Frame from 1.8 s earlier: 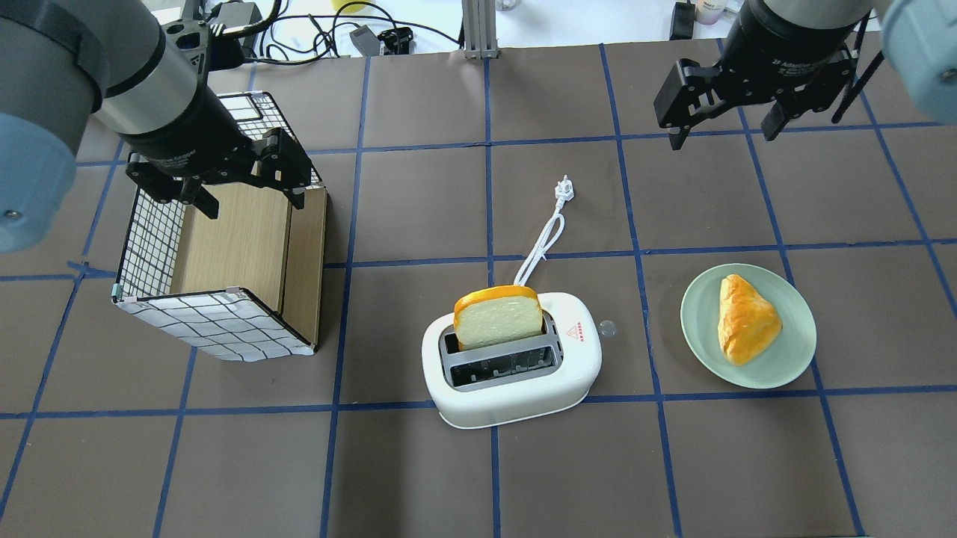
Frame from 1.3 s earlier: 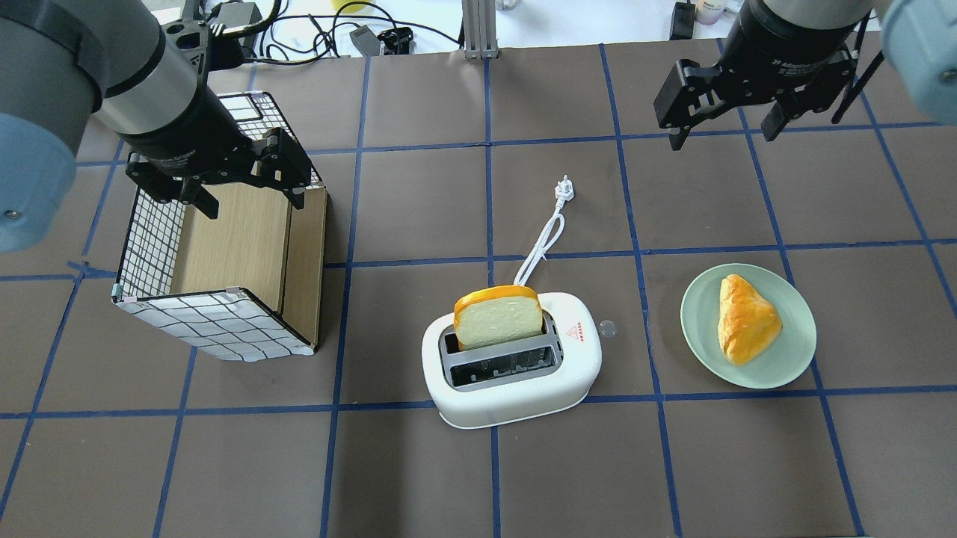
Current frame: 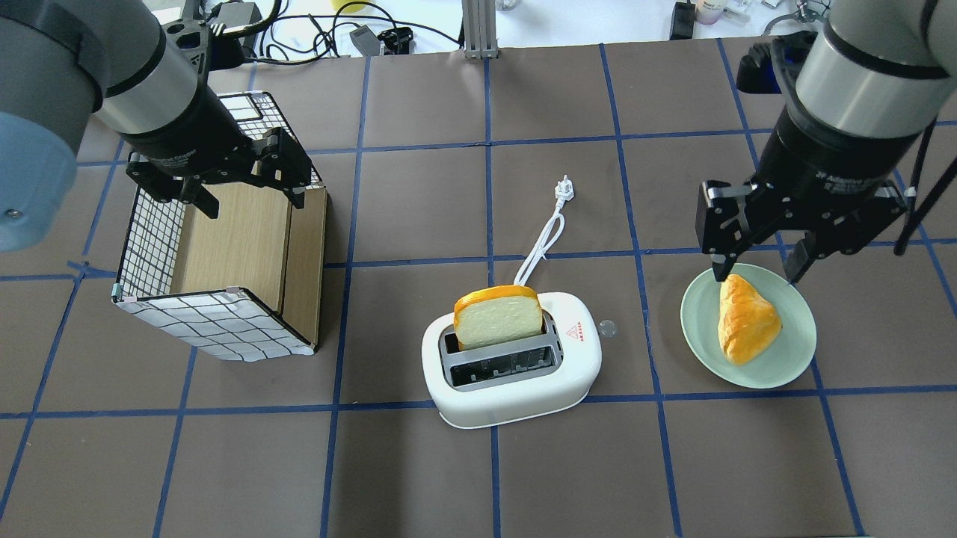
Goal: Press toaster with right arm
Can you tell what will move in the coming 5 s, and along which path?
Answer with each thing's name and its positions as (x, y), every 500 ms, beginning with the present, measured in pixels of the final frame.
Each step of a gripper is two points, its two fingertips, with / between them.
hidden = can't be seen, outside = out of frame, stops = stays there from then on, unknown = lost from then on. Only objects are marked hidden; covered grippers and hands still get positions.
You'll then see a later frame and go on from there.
robot's right gripper: (711, 269)/(794, 270) (738, 344)/(740, 345) (693, 328)/(694, 328) (675, 310)/(676, 310) (636, 319)/(637, 319) (630, 314)/(630, 314) (617, 316)/(617, 317) (609, 323)/(609, 323) (606, 323)/(606, 323) (605, 323)/(605, 323) (603, 340)/(603, 340)

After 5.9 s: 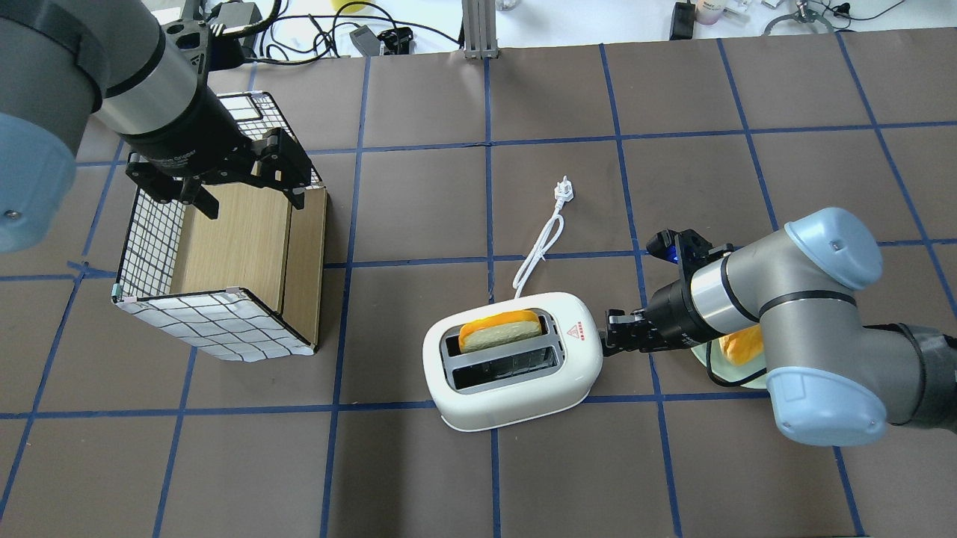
robot's right gripper: (602, 349)/(602, 349) (606, 341)/(606, 341) (631, 317)/(632, 317) (669, 286)/(670, 286) (725, 242)/(742, 241) (734, 204)/(814, 195) (697, 177)/(787, 161) (676, 146)/(764, 135) (673, 124)/(762, 120) stops

